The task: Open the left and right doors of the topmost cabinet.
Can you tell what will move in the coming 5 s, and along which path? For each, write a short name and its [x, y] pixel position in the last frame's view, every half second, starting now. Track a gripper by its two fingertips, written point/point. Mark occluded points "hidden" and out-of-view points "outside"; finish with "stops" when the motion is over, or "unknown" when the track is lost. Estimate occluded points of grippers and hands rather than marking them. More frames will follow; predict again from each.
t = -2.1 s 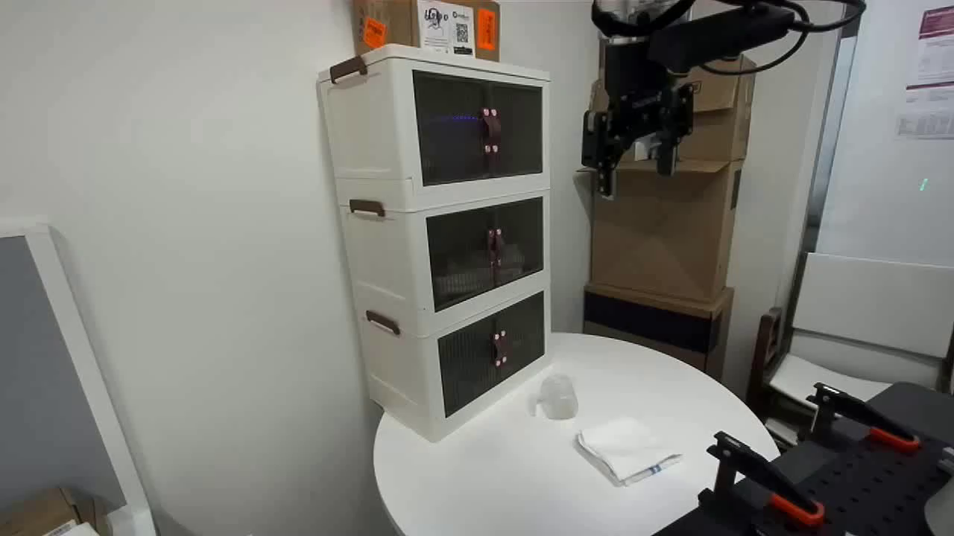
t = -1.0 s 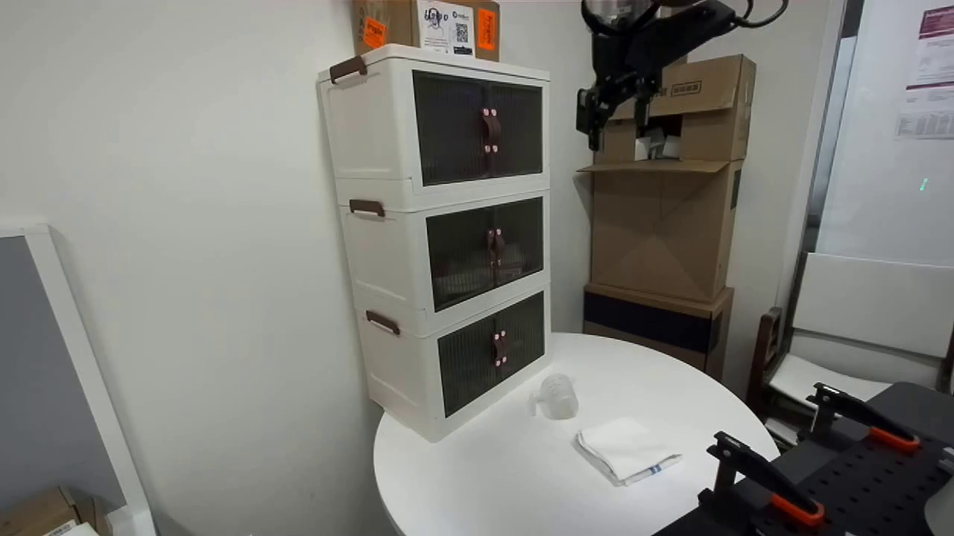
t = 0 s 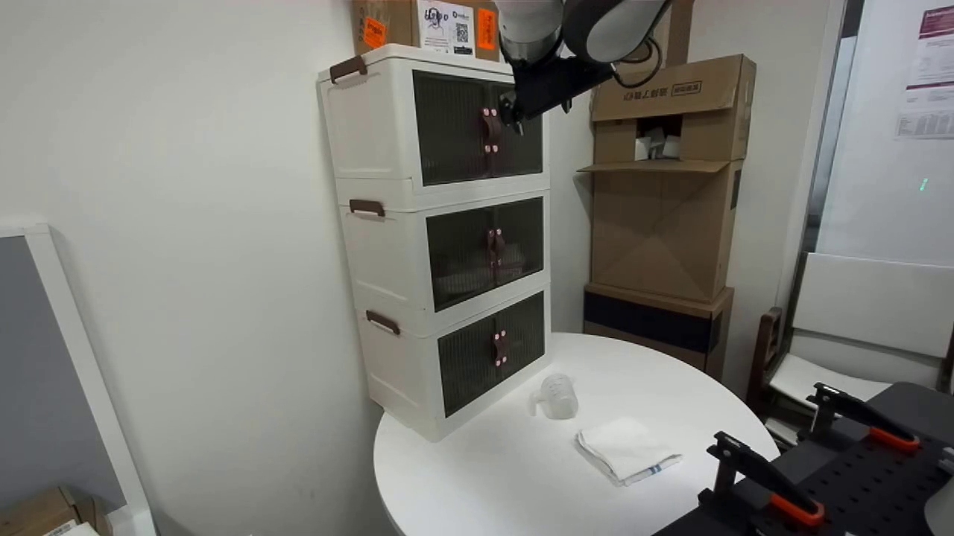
gripper: [561, 109]/[519, 129] [538, 106]/[499, 126] [522, 112]/[485, 131] [518, 112]/[482, 131] [521, 111]/[487, 130] [516, 114]/[485, 133] [510, 124]/[475, 145] [513, 114]/[478, 135] [518, 103]/[485, 125] [506, 112]/[486, 125] [491, 123]/[487, 125]

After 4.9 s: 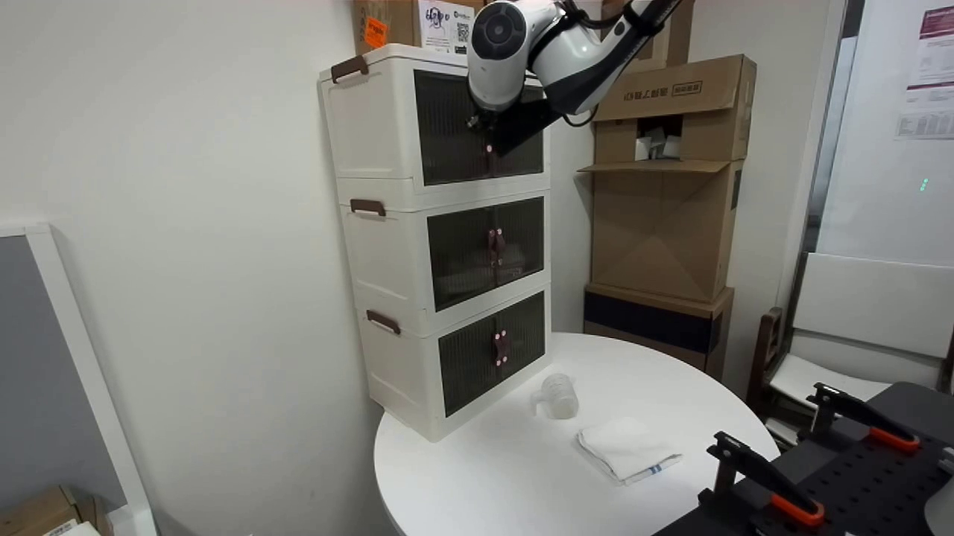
gripper: [493, 121]/[487, 125] [490, 124]/[489, 124] [502, 123]/[501, 124] [517, 121]/[507, 132] [535, 106]/[506, 133] [541, 102]/[507, 131] [543, 97]/[506, 123] [539, 94]/[499, 117] [532, 92]/[491, 112] [532, 64]/[491, 82] [543, 39]/[503, 57]

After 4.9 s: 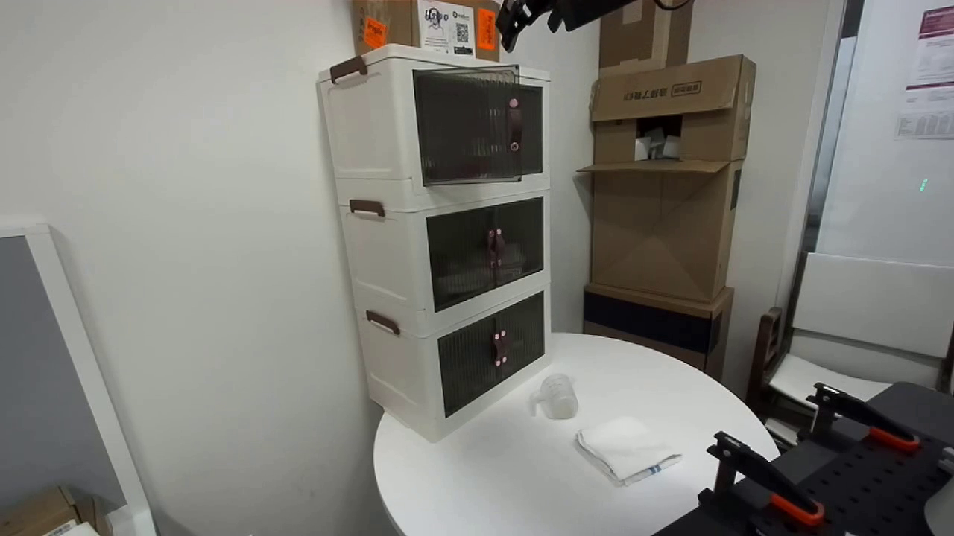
gripper: [546, 27]/[505, 46] [533, 51]/[497, 66] outside [560, 2]/[539, 5] [537, 59]/[523, 56] [526, 81]/[518, 81] [518, 91]/[514, 92] [518, 27]/[510, 31] [512, 18]/[501, 33] [500, 70]/[490, 85] [485, 84]/[477, 97]

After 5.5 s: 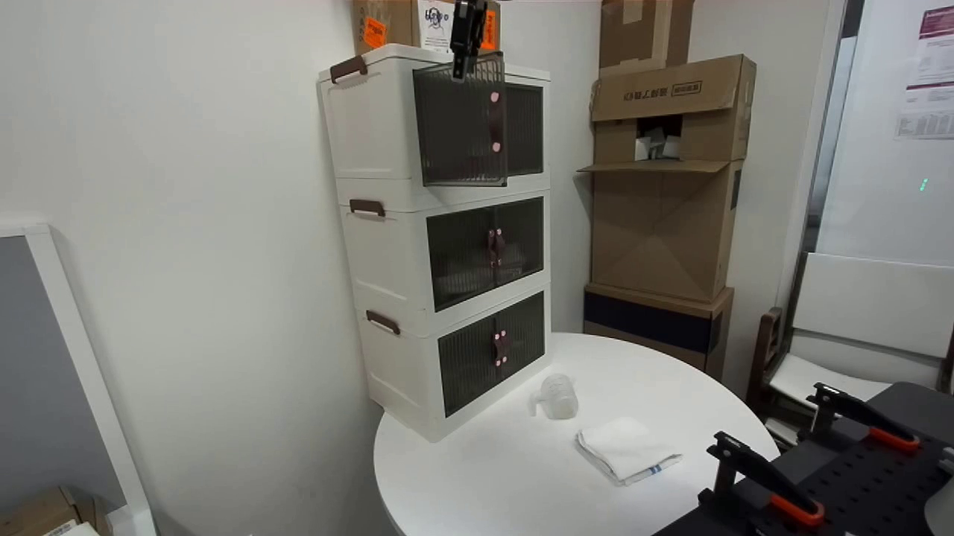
gripper: [469, 73]/[459, 83] [464, 52]/[451, 58] outside outside [612, 55]/[598, 42] [581, 108]/[574, 86] [567, 118]/[562, 95] [552, 129]/[546, 106] [541, 123]/[536, 108] [521, 125]/[517, 113] [498, 132]/[494, 121]

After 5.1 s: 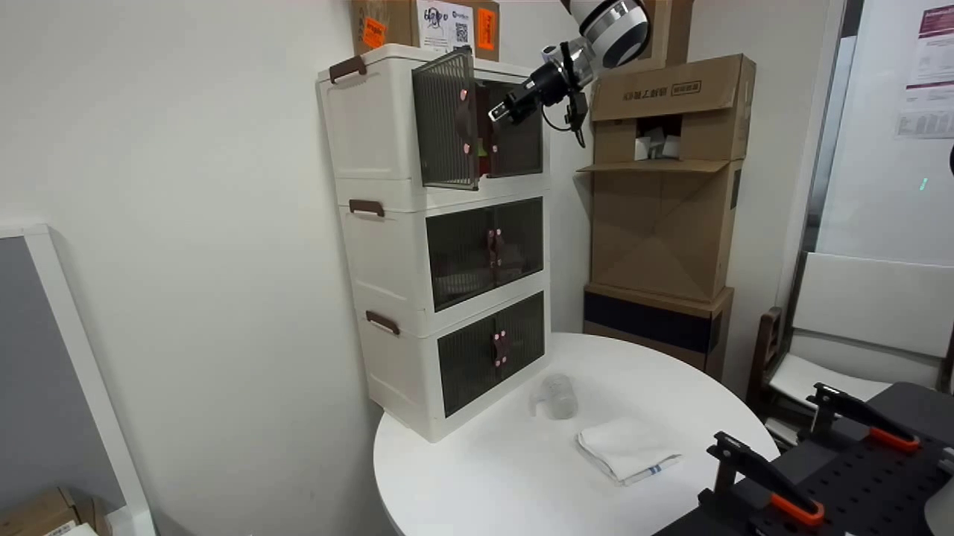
gripper: [495, 133]/[491, 122] [489, 135]/[486, 126] [489, 135]/[488, 132] [494, 135]/[494, 134] [502, 134]/[501, 133] [521, 125]/[520, 121] [539, 105]/[534, 93] [551, 59]/[535, 44] [556, 11]/outside [552, 43]/[515, 40] [559, 60]/[518, 58]

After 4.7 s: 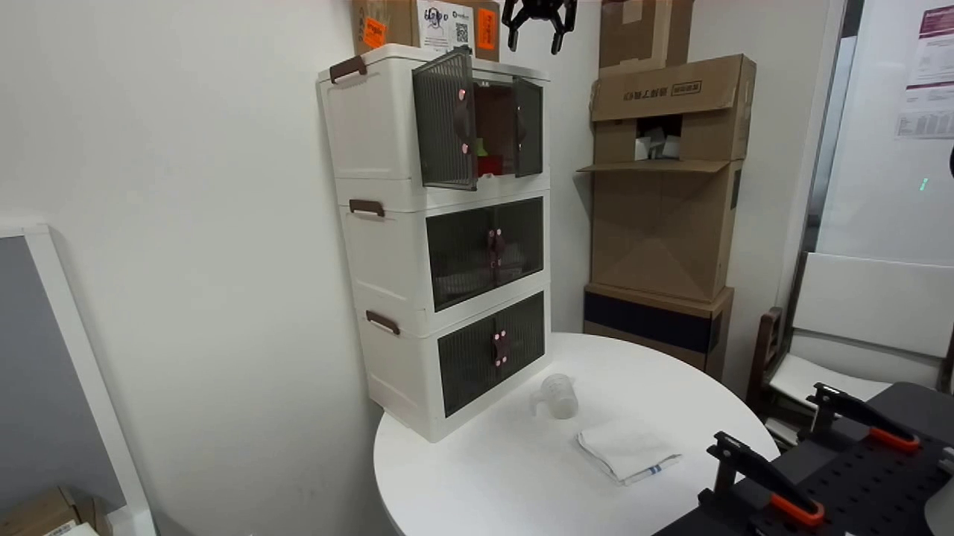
gripper: [553, 54]/[515, 52] [561, 61]/[520, 58] [560, 82]/[520, 79] [565, 86]/[524, 83] [613, 70]/[570, 69] [584, 54]/[542, 42] [530, 87]/[488, 68] [529, 109]/[489, 96] [542, 95]/[502, 87] [569, 73]/[528, 70] [602, 58]/[561, 54]

